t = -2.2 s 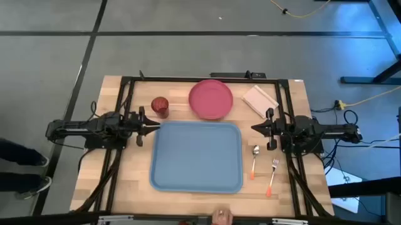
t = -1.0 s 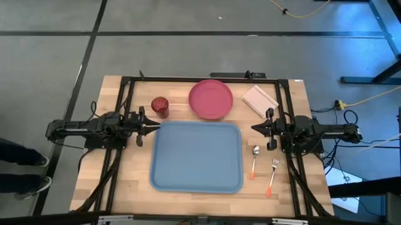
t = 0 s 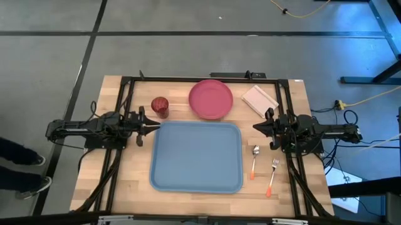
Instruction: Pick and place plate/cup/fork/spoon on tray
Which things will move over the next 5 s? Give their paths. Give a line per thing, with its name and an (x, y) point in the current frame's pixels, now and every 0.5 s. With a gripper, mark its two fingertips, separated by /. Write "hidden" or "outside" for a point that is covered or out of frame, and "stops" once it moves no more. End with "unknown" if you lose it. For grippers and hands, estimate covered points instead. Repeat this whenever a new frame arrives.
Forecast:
robot's left gripper: (160, 124)/(160, 127) (157, 118)/(157, 120) (150, 119)/(149, 122) (162, 120)/(161, 123) (160, 86)/(162, 89) (147, 75)/(149, 77) (154, 75)/(156, 77) (157, 78)/(158, 80) (156, 78)/(158, 80) (158, 79)/(160, 81) (159, 84)/(162, 87)

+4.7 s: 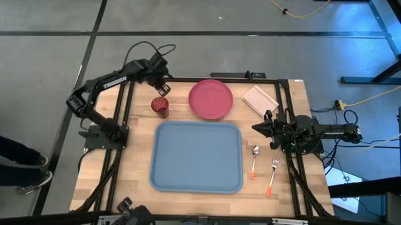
robot's left gripper: (160, 82)/(162, 85) (162, 94)/(164, 97) (169, 95)/(171, 98) (164, 106)/(166, 110) (162, 113)/(164, 117) (163, 115)/(165, 118) (163, 112)/(163, 112) (172, 116)/(172, 116) (173, 139)/(173, 139) stops

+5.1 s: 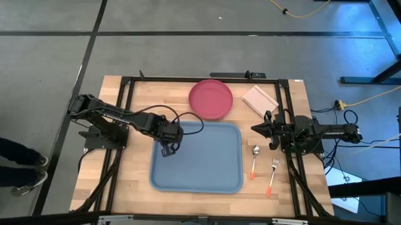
robot's left gripper: (171, 138)/(171, 139) (171, 136)/(171, 138) (170, 135)/(172, 138) (170, 135)/(171, 138) (177, 127)/(178, 131) (176, 103)/(177, 106) (174, 111)/(174, 115) (159, 107)/(160, 110) (157, 113)/(157, 116) (159, 121)/(159, 124) (160, 124)/(160, 128)

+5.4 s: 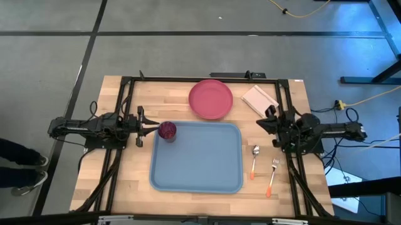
pink plate: (211, 99) (211, 99) (211, 99) (211, 99) (211, 99) (211, 99) (211, 99) (212, 98) (219, 96) (216, 106) (214, 116)
robot's right gripper: (257, 122)/(257, 122) (242, 95)/(242, 95) (221, 97)/(221, 97) (216, 108)/(216, 108) (214, 109)/(214, 109) (215, 116)/(215, 114) (216, 119)/(216, 117) (216, 119)/(217, 117) (215, 116)/(215, 116) (210, 118)/(210, 118) (212, 136)/(212, 136)

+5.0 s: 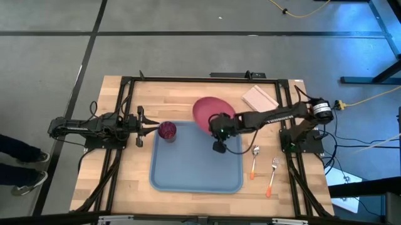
pink plate: (214, 116) (211, 128) (206, 134) (204, 144) (204, 148) (203, 149) (200, 154) stops
robot's right gripper: (212, 136)/(212, 136) (212, 150)/(212, 150) (211, 156)/(210, 155) (210, 164)/(210, 164) (207, 170)/(207, 169) (204, 172)/(204, 172) (203, 178)/(203, 176) (208, 167)/(208, 165) (234, 147)/(236, 145) (249, 151)/(251, 151) (251, 154)/(253, 154)

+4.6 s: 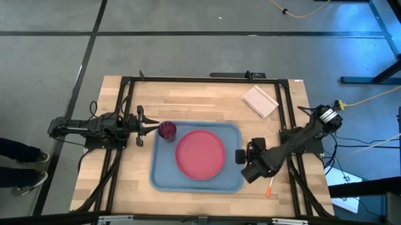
spoon with orange handle: hidden (254, 162) (254, 162) (254, 162) (254, 162) (253, 161) (253, 160) (247, 159) (239, 158) (235, 157) (236, 157)
robot's right gripper: (250, 153)/(252, 153) (249, 155)/(252, 156) (254, 157)/(256, 158) (253, 159)/(255, 160) (252, 160)/(254, 160) (252, 160)/(254, 160) (254, 159)/(255, 159) (242, 151)/(242, 151) (234, 155)/(234, 155) stops

